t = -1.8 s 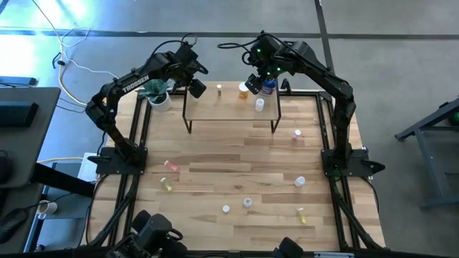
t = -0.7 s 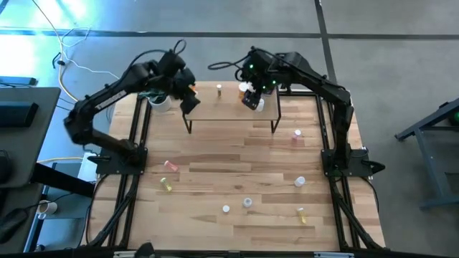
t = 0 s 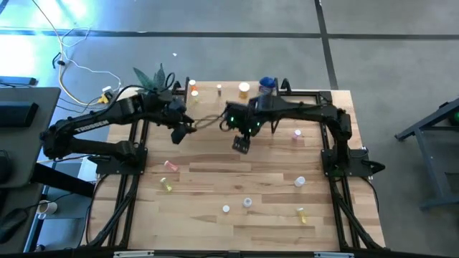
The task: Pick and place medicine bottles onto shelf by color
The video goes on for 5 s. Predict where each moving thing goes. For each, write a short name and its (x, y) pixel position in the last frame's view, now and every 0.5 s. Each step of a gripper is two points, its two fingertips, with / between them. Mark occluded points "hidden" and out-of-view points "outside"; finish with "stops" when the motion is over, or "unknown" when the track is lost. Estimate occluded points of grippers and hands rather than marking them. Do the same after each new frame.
white medicine bottle: (247, 203) (247, 203) hidden hidden hidden hidden hidden (224, 143) hidden hidden hidden
robot's left gripper: (194, 123)/(196, 131) (194, 125)/(195, 134) (193, 126)/(195, 134) (193, 126)/(195, 134) (193, 125)/(195, 134) (194, 125)/(195, 134) (193, 125)/(195, 133) (195, 120)/(197, 129) (195, 108)/(199, 117) (193, 102)/(198, 110) (192, 101)/(198, 110)
robot's right gripper: (238, 143)/(243, 132) (249, 183)/(249, 171) (249, 205)/(248, 192) (246, 208)/(247, 195) (246, 206)/(247, 197) (240, 202)/(241, 196) (226, 176)/(227, 170) (226, 135)/(228, 130) (236, 102)/(239, 98) (241, 101)/(243, 97) (242, 107)/(243, 102)

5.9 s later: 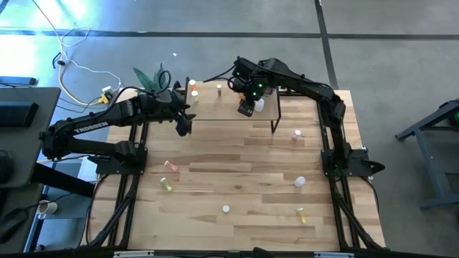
robot's left gripper: (191, 107)/(196, 115) (188, 118)/(193, 124) (182, 136)/(188, 143) (173, 155)/(180, 159) (168, 173)/(178, 175) (162, 184)/(173, 183) (159, 187)/(170, 186) (161, 185)/(171, 183) (161, 186)/(171, 184) (163, 186)/(171, 185) (165, 186)/(169, 186)
robot's right gripper: (242, 108)/(245, 101) (241, 107)/(245, 100) (239, 96)/(244, 88) (238, 94)/(244, 86) stops

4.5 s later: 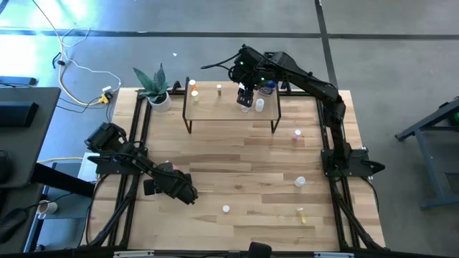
yellow-green vial with white cap: hidden hidden hidden hidden hidden (194, 154) (201, 144) (205, 136) (208, 123) (209, 114) (208, 114)
robot's left gripper: (163, 186)/(171, 185) (165, 186)/(169, 186) (172, 190)/(175, 191) (180, 185)/(183, 188) (190, 169)/(192, 173) (195, 154)/(197, 158) (204, 145)/(205, 149) (208, 136)/(210, 140) (211, 121)/(213, 125) (212, 114)/(214, 119) (211, 113)/(214, 117)
robot's right gripper: (239, 94)/(242, 84) (238, 94)/(242, 85) (238, 98)/(241, 89) (235, 115)/(237, 105) (233, 136)/(233, 126) (220, 146)/(219, 136) (205, 141)/(205, 130) (206, 128)/(207, 118) (209, 122)/(209, 112) (209, 117)/(209, 107) (209, 117)/(209, 112)

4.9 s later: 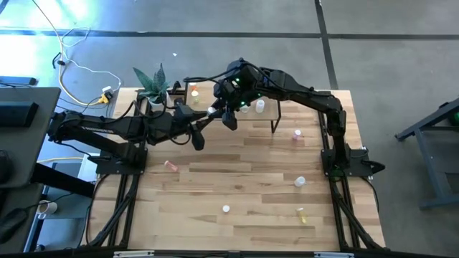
yellow-green vial with white cap: (208, 114) (208, 114) (208, 114) (208, 114) (208, 114) (208, 114) (216, 92) (226, 73) (227, 76) (228, 81) (231, 84)
robot's left gripper: (211, 113)/(214, 117) (211, 113)/(214, 118) (211, 113)/(214, 118) (211, 114)/(214, 118) (211, 114)/(214, 118) (210, 111)/(215, 119) (203, 101)/(212, 111) (200, 91)/(209, 100) (199, 87)/(208, 95) (194, 84)/(203, 92) (188, 81)/(197, 88)
robot's right gripper: (209, 117)/(209, 111) (209, 117)/(209, 112) (209, 118)/(209, 110) (209, 118)/(209, 110) (209, 116)/(209, 112) (209, 116)/(209, 111) (215, 94)/(216, 90) (225, 71)/(227, 67) (225, 76)/(226, 73) (227, 83)/(228, 79) (228, 85)/(230, 81)

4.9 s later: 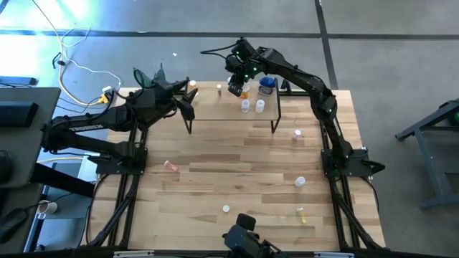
robot's left gripper: (188, 81)/(198, 88) (188, 81)/(197, 88) (188, 82)/(197, 90) (188, 84)/(197, 92) (187, 85)/(196, 93) (185, 87)/(194, 95) (178, 87)/(186, 97) (182, 99)/(187, 110) (182, 98)/(187, 110) (182, 98)/(187, 109) (186, 99)/(191, 111)
robot's right gripper: (228, 84)/(230, 80) (229, 87)/(231, 84) (231, 88)/(232, 84) (229, 89)/(233, 82) (228, 86)/(232, 78) (231, 80)/(235, 72) (233, 82)/(238, 75) (247, 92)/(252, 83) (271, 103)/(276, 92) (294, 121)/(300, 114) (301, 145)/(308, 140)

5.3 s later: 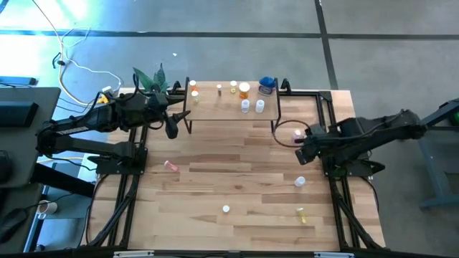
white medicine bottle: (300, 181) (300, 181) hidden hidden hidden hidden (267, 146) (270, 111) (274, 91) hidden hidden
robot's right gripper: (301, 156)/(309, 153) (298, 176)/(306, 174) (298, 177)/(306, 175) (297, 181)/(305, 178) (297, 182)/(302, 181) (284, 176)/(289, 174) (268, 147)/(273, 146) (269, 111)/(274, 109) (279, 85)/(283, 83) (273, 94)/(277, 91) (270, 101)/(274, 98)

